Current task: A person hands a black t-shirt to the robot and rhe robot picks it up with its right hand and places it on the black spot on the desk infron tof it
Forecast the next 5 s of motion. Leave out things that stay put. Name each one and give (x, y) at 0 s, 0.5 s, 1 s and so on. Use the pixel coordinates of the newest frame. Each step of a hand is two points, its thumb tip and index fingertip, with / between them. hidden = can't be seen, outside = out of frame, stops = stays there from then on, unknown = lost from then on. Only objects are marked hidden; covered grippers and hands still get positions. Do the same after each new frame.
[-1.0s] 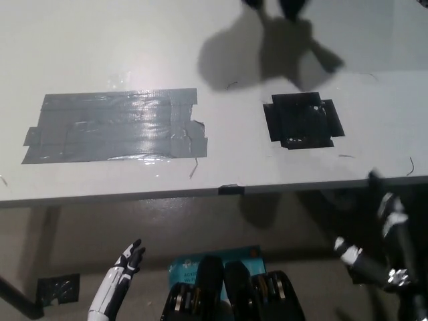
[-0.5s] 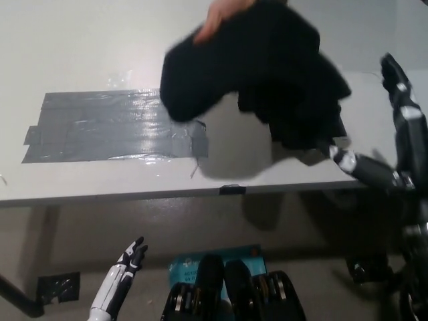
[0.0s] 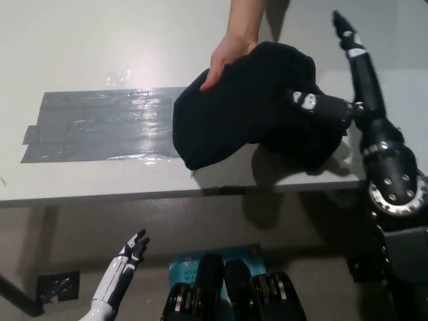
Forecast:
black t-shirt: (259, 104) (244, 102) (251, 93) (262, 77) (265, 81) (264, 69) (272, 52) (318, 39) (302, 78) (278, 104) (277, 107)
left robot hand: (142, 259)/(144, 230) (145, 250)/(147, 221) (148, 244)/(150, 215) (151, 241)/(150, 210) (153, 244)/(151, 210) (157, 248)/(151, 210) (158, 250)/(152, 210) (158, 253)/(152, 210) (161, 257)/(156, 211) (161, 260)/(156, 212) (161, 261)/(156, 213)
right robot hand: (285, 94)/(336, 11) (272, 106)/(289, 44) (278, 122)/(284, 58) (288, 111)/(293, 40) (281, 110)/(292, 50) (274, 85)/(290, 32) (299, 50)/(321, 5) (350, 33)/(384, 0) (319, 65)/(340, 15) (289, 92)/(298, 57) (307, 94)/(306, 41)
human hand: (201, 90)/(237, 79) (190, 75)/(227, 67) (204, 54)/(235, 49) (226, 16)/(246, 20) (228, 19)/(247, 24) (231, 27)/(249, 28) outside outside outside outside outside

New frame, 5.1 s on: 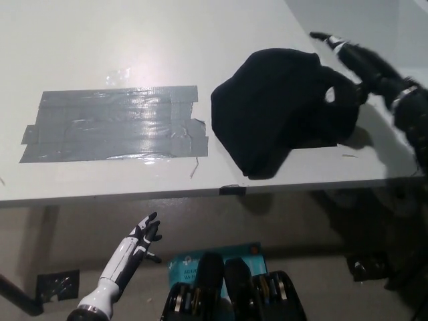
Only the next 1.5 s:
black t-shirt: (278, 107) (282, 113) (280, 115) (279, 116)
right robot hand: (313, 94)/(310, 34) (359, 76)/(365, 9) (338, 170)/(352, 83) (299, 254)/(322, 175)

